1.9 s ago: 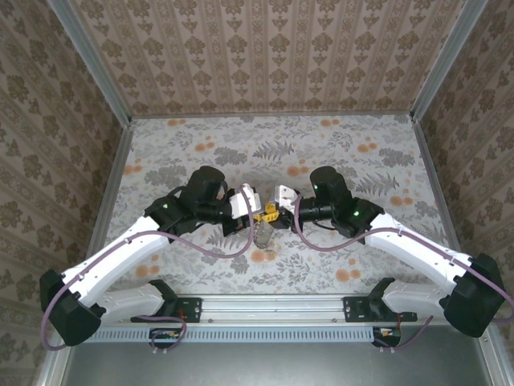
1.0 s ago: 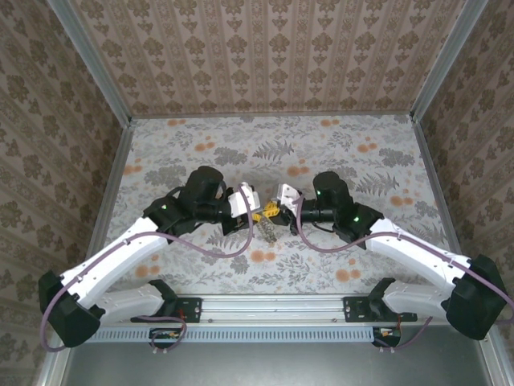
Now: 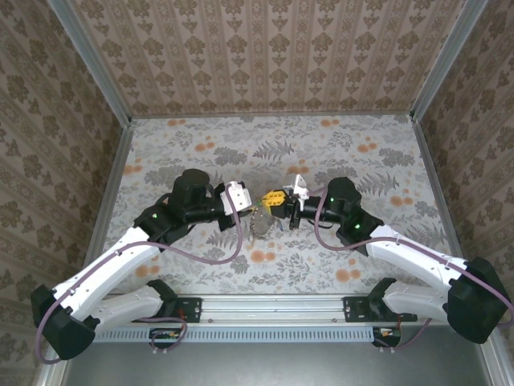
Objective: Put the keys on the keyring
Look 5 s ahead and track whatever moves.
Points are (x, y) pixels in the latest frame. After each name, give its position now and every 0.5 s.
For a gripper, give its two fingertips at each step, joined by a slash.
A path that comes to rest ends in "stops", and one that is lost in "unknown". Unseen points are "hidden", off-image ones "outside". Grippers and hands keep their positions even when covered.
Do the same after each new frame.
large metal keyring plate: (261, 222) (261, 223) (261, 224) (260, 224) (257, 224) (268, 231) (267, 230) (265, 229) (262, 228) stops
key with yellow tag: (252, 239) (253, 240) (253, 241) (255, 243) (258, 245) (275, 251) (270, 251) (265, 249) (259, 247) (257, 245) (256, 242)
robot's left gripper: (255, 204)/(255, 204) (252, 202)/(255, 215) (253, 196)/(257, 210) (260, 206)/(260, 206) (257, 208)/(257, 208) (263, 215)/(263, 215) (262, 214)/(262, 214) (262, 214)/(262, 214) (261, 209)/(262, 216) (262, 207)/(262, 211) (261, 211)/(261, 211)
robot's right gripper: (262, 201)/(262, 200) (262, 203)/(262, 202) (262, 206)/(262, 205) (263, 205)/(263, 205) (268, 215)/(269, 202) (267, 216)/(268, 206) (266, 212)/(267, 211) (267, 216)/(267, 212) (268, 212)/(268, 212) (265, 210)/(265, 210) (266, 221)/(267, 211)

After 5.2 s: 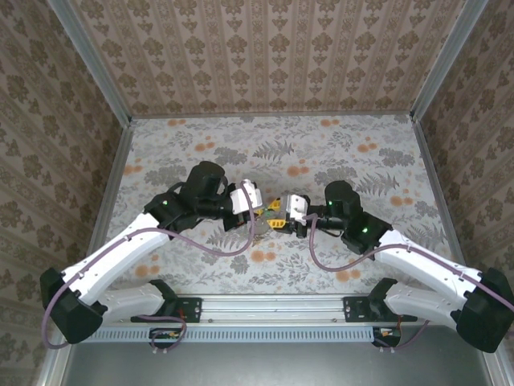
key with yellow tag: (255, 241) (256, 244) (256, 246) (260, 247) (259, 253) (262, 251) (259, 254) (257, 252) (256, 251) (261, 249) (263, 250)
robot's left gripper: (261, 210)/(261, 210) (260, 212)/(260, 212) (258, 210)/(259, 213) (254, 200)/(257, 214) (257, 203)/(259, 211) (258, 212)/(258, 212) (256, 217)/(256, 217) (259, 221)/(259, 221) (258, 215)/(259, 220) (258, 210)/(259, 217) (258, 215)/(258, 215)
robot's right gripper: (267, 221)/(268, 209) (266, 220)/(267, 211) (267, 212)/(267, 212) (264, 209)/(264, 208) (261, 212)/(261, 211) (261, 213)/(261, 213) (263, 219)/(264, 208) (262, 222)/(263, 214) (261, 218)/(262, 217) (261, 212)/(261, 211) (264, 219)/(265, 210)

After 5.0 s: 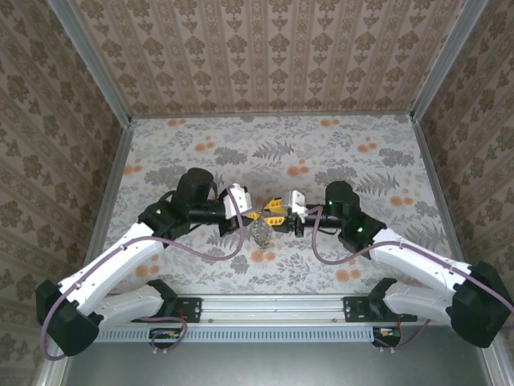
large metal keyring plate: (260, 229) (257, 230) (259, 230) (261, 232) (262, 238) (262, 243) (263, 242) (260, 239) (261, 237) (261, 237) (249, 229)
key with green tag: hidden hidden hidden hidden hidden (259, 229) (259, 227) (260, 223) (260, 220) hidden (245, 211)
key with yellow tag: (263, 250) (258, 252) (262, 252) (264, 255) (262, 261) (263, 263) (265, 259) (259, 254) (261, 254) (266, 257) (253, 253)
robot's left gripper: (258, 215)/(258, 215) (255, 216)/(255, 216) (256, 217)/(256, 217) (253, 212)/(255, 222) (250, 213)/(253, 227) (264, 222)/(265, 239) (259, 229)/(259, 229) (256, 228)/(256, 228) (261, 224)/(261, 224) (254, 222)/(254, 223) (243, 212)/(243, 212)
robot's right gripper: (264, 219)/(265, 210) (263, 226)/(263, 213) (259, 220)/(260, 211) (264, 219)/(264, 218) (263, 222)/(263, 221) (261, 228)/(261, 227) (263, 226)/(263, 226) (267, 225)/(266, 224) (267, 223)/(267, 223) (267, 224)/(267, 217) (272, 218)/(273, 205)

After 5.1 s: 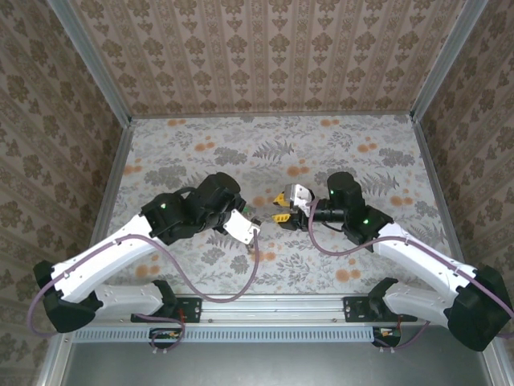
large metal keyring plate: (247, 228) (243, 191) (249, 191) (237, 195) (221, 199) (216, 204) stops
key with green tag: (245, 211) hidden hidden hidden hidden hidden (183, 213) stops
key with blue tag: hidden hidden hidden (243, 183) (238, 182) (231, 182) stops
key with yellow tag: (250, 253) hidden (254, 204) (239, 210) (234, 217) stops
robot's left gripper: (241, 205)/(241, 205) (239, 170)/(238, 170) (238, 161)/(238, 161) (226, 174)/(226, 174) (193, 206)/(193, 206) (186, 210)/(186, 211) (167, 204)/(185, 221) (142, 166)/(173, 175) (157, 193)/(183, 195) (165, 178)/(192, 181) (158, 182)/(186, 184)
robot's right gripper: (272, 216)/(274, 203) (278, 220)/(290, 188) (283, 209)/(301, 181) (288, 203)/(309, 177) (287, 205)/(307, 180) (285, 200)/(306, 176) (306, 186)/(333, 168) (354, 164)/(390, 162) (356, 183)/(387, 185) (347, 179)/(375, 181) (346, 176)/(374, 177)

